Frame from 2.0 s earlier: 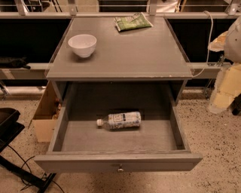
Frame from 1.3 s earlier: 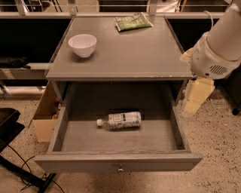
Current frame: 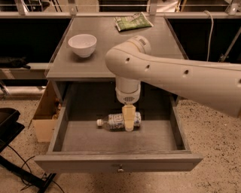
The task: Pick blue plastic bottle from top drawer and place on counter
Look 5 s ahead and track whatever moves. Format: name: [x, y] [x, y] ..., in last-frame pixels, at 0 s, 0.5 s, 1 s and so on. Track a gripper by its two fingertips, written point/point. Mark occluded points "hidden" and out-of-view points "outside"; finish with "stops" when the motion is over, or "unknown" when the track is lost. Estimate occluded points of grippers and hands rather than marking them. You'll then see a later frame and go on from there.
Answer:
plastic water bottle: [120, 121] [120, 121] [120, 121] [120, 121] [120, 123] [120, 123] [122, 121] [128, 112] [143, 89] [158, 65] [172, 41]
robot gripper: [129, 130]/[128, 107] [124, 132]/[123, 109] [118, 135]/[117, 112] [120, 136]/[120, 114] [120, 130]/[120, 118] [120, 130]/[120, 118] [121, 129]/[122, 116] [127, 120]/[128, 106] [141, 97]/[142, 81] [155, 74]/[155, 57] [167, 49]/[168, 34]

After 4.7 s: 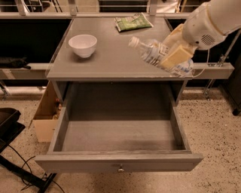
plastic water bottle: [163, 58] [176, 32] [184, 15] [181, 11] [173, 10] [160, 8] [149, 12] [149, 21] [151, 28] stops
robot gripper: [160, 66]/[160, 48] [171, 41]/[172, 27] [176, 21]/[179, 12] [173, 17]/[176, 8] [166, 14]/[169, 6] [153, 10]/[158, 4] [143, 15]/[150, 7] [143, 24]/[151, 17] [145, 32]/[153, 26] stops

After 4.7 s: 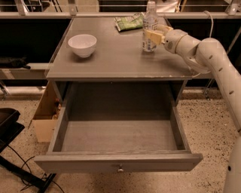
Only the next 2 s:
robot gripper: [145, 32]/[153, 26] [144, 32]/[154, 25] [146, 31]/[160, 21] [150, 31]/[167, 17] [153, 31]/[174, 12]

